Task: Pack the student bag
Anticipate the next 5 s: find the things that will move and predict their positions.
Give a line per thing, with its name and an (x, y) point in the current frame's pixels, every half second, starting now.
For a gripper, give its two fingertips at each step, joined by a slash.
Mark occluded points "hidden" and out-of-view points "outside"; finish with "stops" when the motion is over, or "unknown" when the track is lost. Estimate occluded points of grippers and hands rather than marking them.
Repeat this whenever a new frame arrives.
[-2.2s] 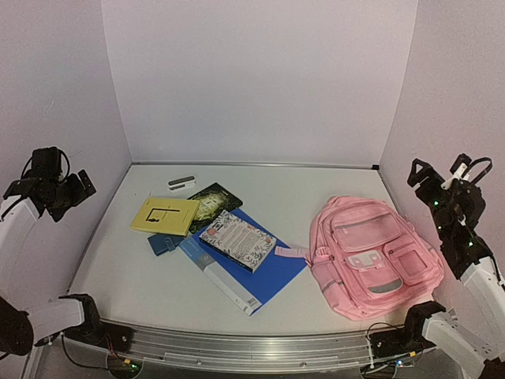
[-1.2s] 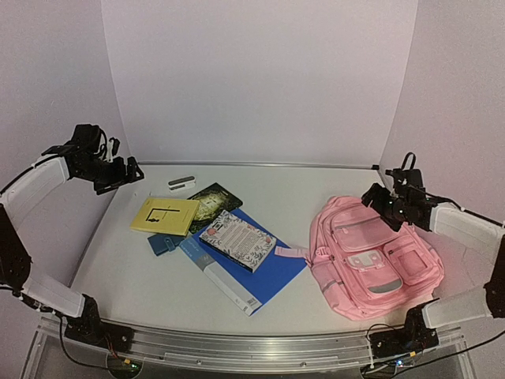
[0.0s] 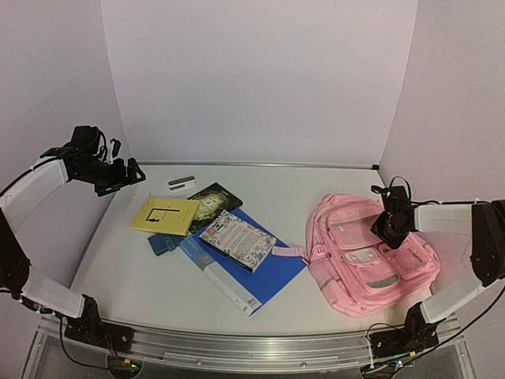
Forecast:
pink backpack: (369, 253) (351, 248) (332, 243) (314, 238) (286, 252) (286, 253) (286, 253) (286, 253) (286, 253) (289, 251) (293, 250)
robot's left gripper: (120, 187)/(144, 178) (120, 187)/(144, 178) (125, 188)/(148, 179) (129, 187)/(152, 179) (159, 198)/(181, 188) (191, 239)/(212, 224) (196, 256)/(218, 241) (208, 253)/(220, 244) (216, 252)/(217, 251) (220, 249)/(221, 248) (223, 247)/(224, 245)
robot's right gripper: (377, 229)/(388, 239) (375, 223)/(376, 224) (371, 175)/(371, 175) (328, 194)/(329, 195) (276, 200)/(288, 205) (296, 216)/(320, 223) (313, 245)/(336, 253) (305, 248)/(323, 256) (312, 252)/(315, 253) (311, 246)/(312, 246) (305, 243)/(306, 243)

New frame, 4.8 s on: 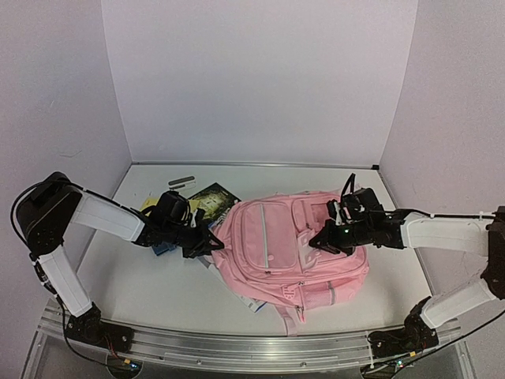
robot's left gripper: (222, 247)/(223, 246) (228, 246)/(229, 244) (215, 240)/(226, 234) (153, 224)/(173, 213) (146, 240)/(163, 235) (153, 241)/(169, 236) (166, 248)/(183, 243) (154, 241)/(175, 236) (156, 241)/(177, 238) (158, 242)/(175, 239) (160, 242)/(175, 240)
robot's right gripper: (310, 244)/(311, 244) (293, 246)/(293, 246) (275, 231)/(288, 237) (284, 199)/(304, 209) (288, 205)/(309, 214) (291, 202)/(311, 212) (289, 206)/(309, 215) stops

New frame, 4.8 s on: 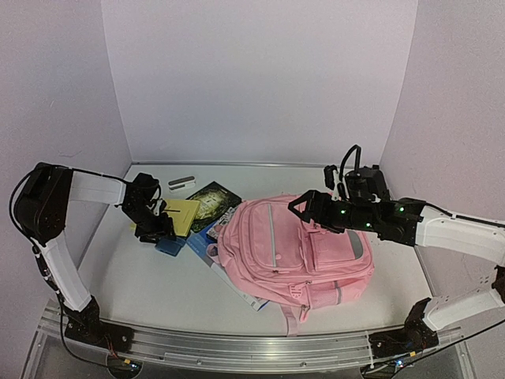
small blue wallet: (170, 244) (171, 244) (171, 244) (175, 237) (180, 229) (195, 229) (218, 234) (241, 239) stops
robot's left gripper: (159, 242)/(175, 239) (160, 242)/(175, 240) (162, 241)/(172, 239) (169, 250)/(170, 250) (168, 244)/(168, 243) (187, 204)/(187, 204) (231, 225)/(231, 224) (229, 239)/(239, 236) (225, 242)/(236, 236) (225, 246)/(233, 240) (234, 243)/(236, 241)
robot's right gripper: (290, 207)/(311, 216) (290, 206)/(311, 215) (293, 201)/(314, 211) (293, 203)/(315, 212) (280, 199)/(299, 208) (269, 199)/(286, 210) (278, 214)/(301, 219) (270, 215)/(292, 218) (265, 219)/(286, 220) stops

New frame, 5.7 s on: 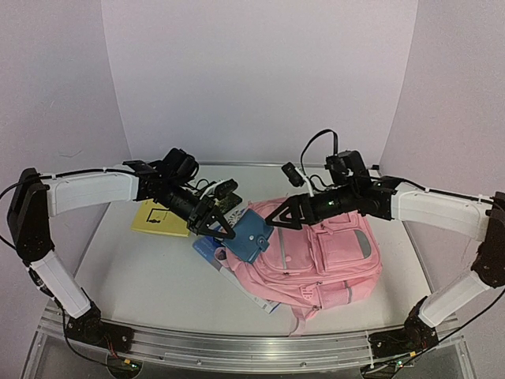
small blue wallet: (248, 235) (250, 242) (252, 235) (269, 194) (277, 175) (276, 171) (276, 162) (278, 164) (285, 174) (287, 182) (287, 182)
robot's left gripper: (234, 237)/(234, 236) (235, 241)/(235, 241) (242, 235)/(245, 232) (247, 196)/(252, 192) (261, 188)/(262, 184) (269, 186)/(269, 185) (268, 168)/(268, 167) (272, 173)/(272, 172) (279, 184)/(279, 183) (281, 192)/(281, 191) (280, 193)/(280, 193)
robot's right gripper: (267, 222)/(280, 219) (261, 232)/(269, 230) (260, 226)/(261, 225) (288, 168)/(289, 169) (288, 170)/(289, 171) (287, 171)/(288, 172) (284, 190)/(286, 192) (286, 184)/(286, 185) (284, 180)/(285, 181) (281, 181)/(281, 182) (281, 181)/(281, 182)

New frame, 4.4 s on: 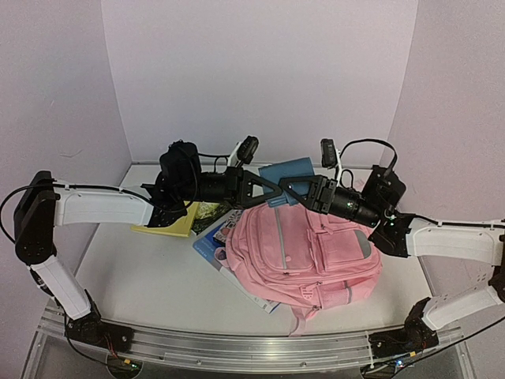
small blue wallet: (287, 182) (286, 181) (290, 192) (280, 197) (267, 203) (271, 212) (276, 221) (300, 234) (305, 247) (301, 254) (300, 254)
robot's left gripper: (281, 192)/(281, 191) (281, 192)/(281, 192) (282, 201)/(283, 201) (274, 206)/(275, 205) (259, 210)/(260, 209) (263, 219)/(264, 218) (269, 227)/(270, 226) (291, 241)/(292, 240) (301, 251)/(303, 250) (292, 260)/(295, 259) (291, 260)/(293, 258)
robot's right gripper: (281, 182)/(281, 183) (281, 181)/(281, 181) (286, 189)/(286, 191) (299, 165)/(309, 175) (309, 201)/(327, 210) (316, 238)/(322, 241) (303, 249)/(306, 251) (321, 225)/(329, 230) (335, 230)/(345, 235) (323, 241)/(339, 244) (317, 249)/(335, 248)

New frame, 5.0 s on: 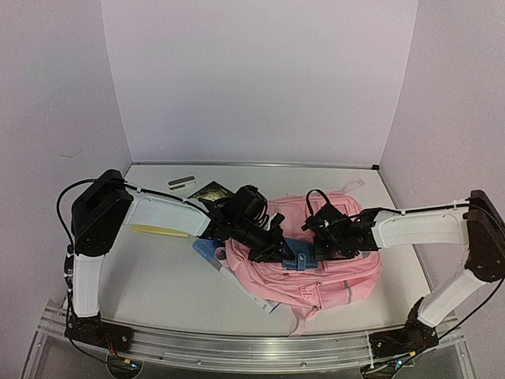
pink backpack: (304, 252) (304, 252) (304, 252) (304, 252) (301, 251) (295, 250) (293, 250) stops
small blue wallet: (300, 254) (300, 254) (301, 251) (306, 249) (314, 248) (313, 246) (311, 246) hidden hidden hidden hidden
robot's left gripper: (291, 260)/(293, 258) (291, 259)/(293, 258) (291, 257)/(293, 256) (300, 255)/(302, 254) (309, 254)/(311, 252) (307, 253)/(315, 248) (291, 247)/(305, 242) (294, 248)/(296, 247) (312, 246)/(312, 246) (315, 248)/(317, 247) (275, 225)/(285, 219)
robot's right gripper: (317, 249)/(335, 248) (323, 248)/(336, 246) (333, 242)/(334, 242) (332, 241)/(333, 241) (328, 241)/(329, 241) (323, 240)/(324, 240) (321, 239)/(322, 239) (321, 239)/(322, 239) (320, 238)/(321, 238) (318, 238)/(319, 238) (314, 207)/(332, 213)

